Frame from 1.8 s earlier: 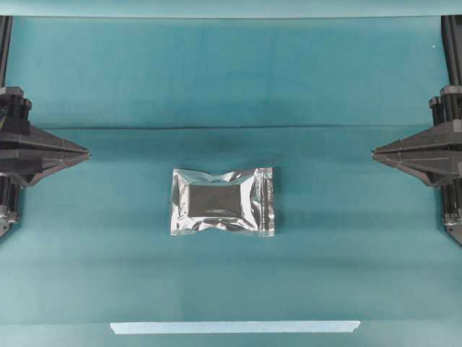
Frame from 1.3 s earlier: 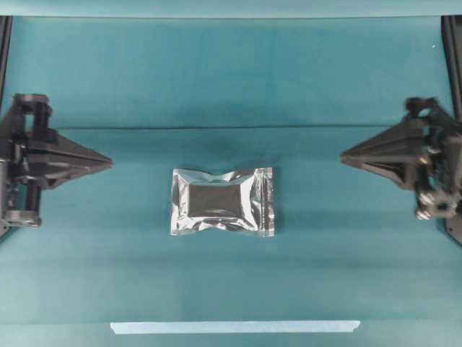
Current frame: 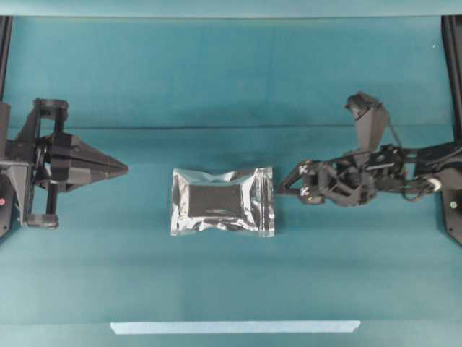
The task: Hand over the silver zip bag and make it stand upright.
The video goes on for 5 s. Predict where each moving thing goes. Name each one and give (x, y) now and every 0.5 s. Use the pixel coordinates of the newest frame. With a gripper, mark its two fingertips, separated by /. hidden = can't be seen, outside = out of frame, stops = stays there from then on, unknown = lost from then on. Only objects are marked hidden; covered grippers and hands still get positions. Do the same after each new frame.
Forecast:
silver zip bag: (222, 202) (222, 202) (222, 202) (222, 202) (222, 202) (222, 202) (222, 202) (229, 198) (235, 192) (231, 190) (232, 180)
robot's left gripper: (129, 168)/(129, 168) (128, 169)/(128, 169) (128, 168)/(128, 168) (128, 168)/(128, 168) (127, 167)/(127, 167) (127, 167)/(127, 167) (127, 167)/(127, 167) (127, 167)/(127, 167) (130, 164)/(130, 164) (127, 163)/(127, 171) (139, 151)/(142, 198)
robot's right gripper: (275, 187)/(303, 191) (266, 192)/(293, 198) (260, 193)/(288, 199) (247, 196)/(275, 202) (241, 198)/(269, 204) (250, 202)/(262, 204) (255, 204)/(257, 204) (254, 195)/(256, 195) (247, 175)/(249, 173) (237, 176)/(239, 173) (237, 166)/(237, 163)

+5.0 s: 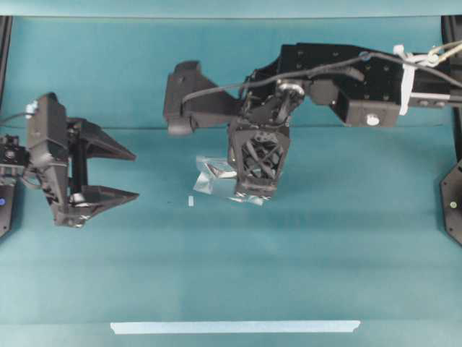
robot's left gripper: (140, 151)/(143, 198) (146, 156)/(150, 202) (149, 157)/(152, 202) (150, 156)/(153, 202) (155, 157)/(158, 203) (185, 164)/(189, 207) (216, 166)/(223, 207) (232, 162)/(240, 202) (240, 162)/(249, 202) (247, 182)/(248, 193) (248, 182)/(249, 193)
robot's right gripper: (237, 166)/(237, 162) (240, 163)/(240, 159) (242, 173)/(242, 169) (243, 176)/(242, 172) (243, 170)/(243, 166) stops

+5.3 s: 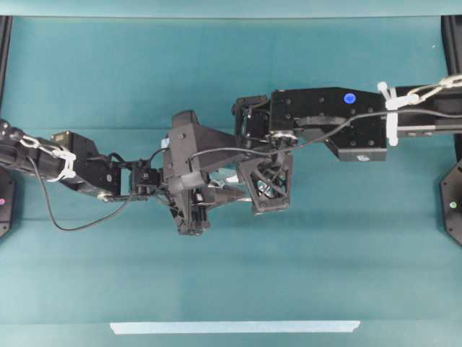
robot's right gripper: (247, 173)/(247, 169) (243, 197)/(236, 148) (246, 187)/(244, 136) (257, 184)/(258, 131) (278, 181)/(280, 127) (295, 182)/(298, 128) (305, 183)/(307, 129) (312, 186)/(314, 132) (318, 186)/(320, 133) stops

